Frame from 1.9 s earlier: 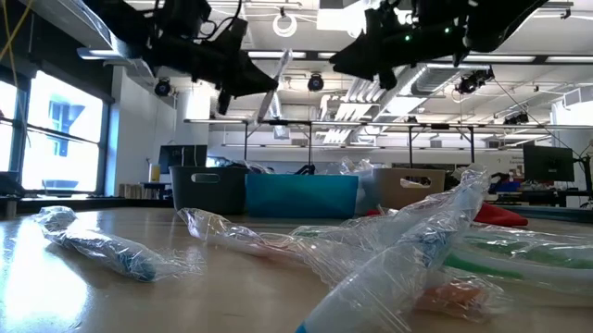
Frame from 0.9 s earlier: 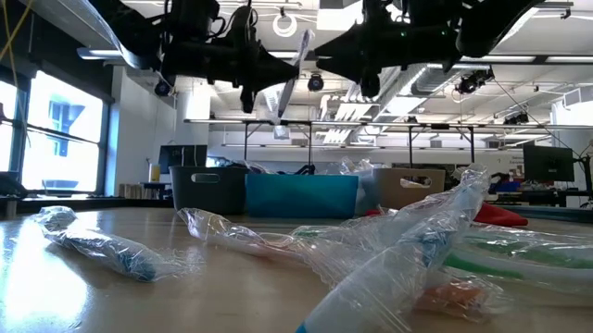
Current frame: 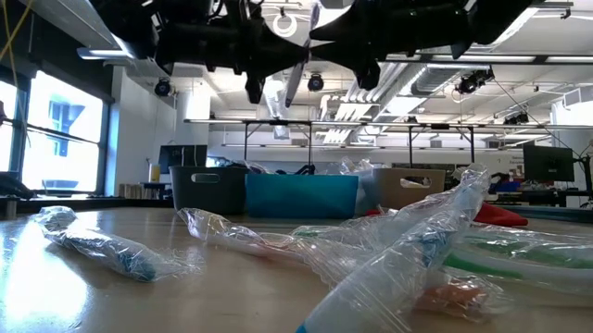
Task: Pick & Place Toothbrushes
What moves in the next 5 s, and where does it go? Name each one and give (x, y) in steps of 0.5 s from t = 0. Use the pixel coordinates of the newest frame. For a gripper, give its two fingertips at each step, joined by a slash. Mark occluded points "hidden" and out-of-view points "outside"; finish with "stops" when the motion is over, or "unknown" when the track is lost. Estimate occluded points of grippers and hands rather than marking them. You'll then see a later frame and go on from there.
wrapped purple toothbrush: (301, 57) (303, 55) (303, 56) (303, 56) (303, 58) (302, 60) (302, 61) (302, 63) (302, 64) (303, 69) (307, 80)
robot's left gripper: (310, 56)/(310, 55) (312, 54)/(312, 53) (311, 56)/(311, 55) (312, 54)/(312, 53) (311, 57)/(311, 56) (311, 60)/(311, 59) (311, 63)/(311, 59) (310, 73)/(312, 60) (307, 82)/(310, 67) (307, 82)/(310, 67) (291, 74)/(293, 60)
robot's right gripper: (310, 35)/(310, 49) (309, 33)/(309, 49) (307, 26)/(308, 41) (306, 26)/(308, 41) (296, 34)/(298, 47) (297, 37)/(297, 38) (297, 37)/(297, 38) (297, 38)/(297, 39) (297, 38)/(297, 39) (297, 40)/(297, 41) (299, 53)/(299, 54)

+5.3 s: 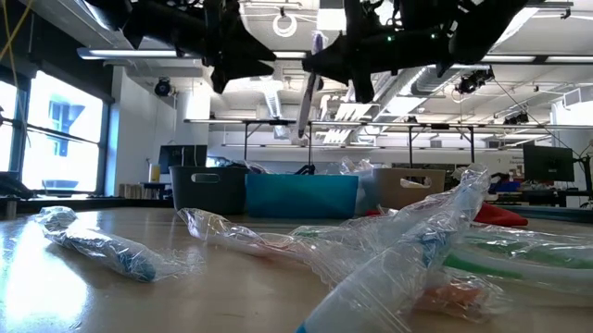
wrapped purple toothbrush: (310, 85) (327, 127) (305, 137) hidden hidden hidden hidden hidden hidden hidden hidden
robot's left gripper: (274, 72)/(277, 60) (271, 77)/(273, 66) (270, 79)/(273, 69) (269, 74)/(272, 63) (269, 75)/(272, 63) (267, 78)/(271, 66) (268, 77)/(272, 64) (267, 78)/(271, 65) (263, 86)/(267, 73) (245, 111)/(250, 99) (245, 112)/(249, 101)
robot's right gripper: (304, 64)/(304, 65) (317, 106)/(318, 106) (291, 122)/(291, 122) (296, 145)/(297, 145) (294, 127)/(300, 132) (312, 47)/(312, 50) (325, 52)/(326, 52) (337, 55)/(337, 55) (355, 42)/(355, 42) (359, 28)/(359, 28) (378, 46)/(378, 46)

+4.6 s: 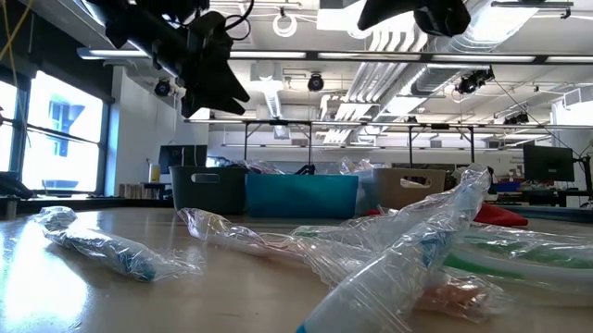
robot's left gripper: (245, 112)/(249, 100) (245, 112)/(249, 101) (245, 112)/(249, 101) (245, 112)/(249, 101) (240, 117)/(244, 107) stops
robot's right gripper: (361, 27)/(361, 27) (384, 53)/(384, 53) (404, 106)/(404, 107) (411, 131)/(424, 138) (388, 160)/(408, 168) (395, 220)/(416, 223) (391, 225)/(412, 228) (389, 222)/(400, 224) (396, 225)/(396, 225) (389, 215)/(392, 216) (369, 160)/(369, 160)

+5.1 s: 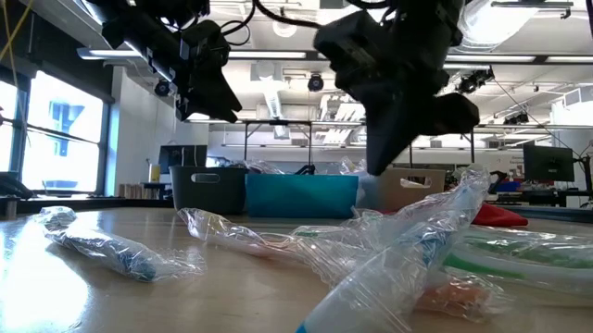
wrapped green toothbrush: (496, 245) (496, 245) (496, 245) (496, 245) (496, 245) (488, 228) (476, 199) (409, 142) (353, 108) (327, 99) (322, 91)
wrapped blue and white toothbrush: (397, 261) (397, 261) (397, 261) (397, 261) (397, 261) (387, 257) (371, 250) (327, 253) (326, 258) stops
robot's left gripper: (237, 120)/(241, 110) (236, 120)/(240, 110) (235, 122)/(239, 112) (233, 124)/(237, 115) (233, 124)/(237, 115) (233, 124)/(237, 115) (233, 124)/(237, 115) (230, 127)/(234, 118) (229, 128)/(233, 119) (231, 126)/(237, 115) (244, 79)/(248, 66)
robot's right gripper: (371, 167)/(372, 168) (368, 171)/(386, 180) (367, 212)/(389, 219) (371, 227)/(392, 231) (379, 229)/(381, 229) (379, 229)/(381, 229) (367, 223)/(368, 224) (328, 128)/(328, 129) (319, 84)/(319, 84) (310, 73)/(310, 73) (310, 65)/(310, 66)

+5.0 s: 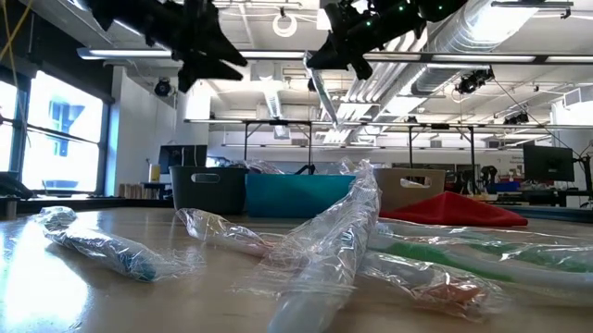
wrapped green toothbrush: (322, 91) (310, 90) (304, 123) (296, 151) (300, 163) (299, 173) (292, 170) hidden hidden hidden hidden
robot's left gripper: (244, 79)/(248, 66) (211, 49)/(215, 39) (187, 38)/(190, 27) (177, 42)/(180, 32) (175, 46)/(178, 36) (175, 46)/(178, 36) (175, 46)/(178, 37) (173, 49)/(177, 39) stops
robot's right gripper: (310, 65)/(310, 66) (303, 62)/(303, 63) (284, 87)/(284, 87) (281, 127)/(281, 128) (282, 146)/(282, 146) (280, 158)/(281, 158) (279, 145)/(283, 147) (295, 155)/(298, 155) (285, 116)/(288, 117) (262, 62)/(266, 65) (254, 64)/(257, 67)

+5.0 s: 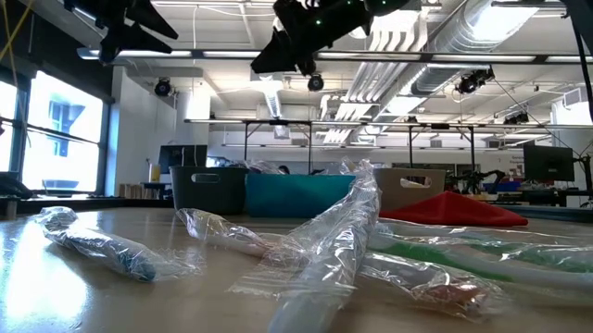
robot's left gripper: (175, 53)/(180, 41) (197, 85)/(205, 73) (190, 91)/(198, 73) (46, 84)/(52, 59) outside outside outside outside outside outside outside
robot's right gripper: (254, 64)/(257, 67) (265, 83)/(266, 86) (273, 94)/(276, 97) (261, 80)/(265, 85) (247, 62)/(251, 68) (254, 69)/(257, 74) (256, 73)/(260, 78) stops

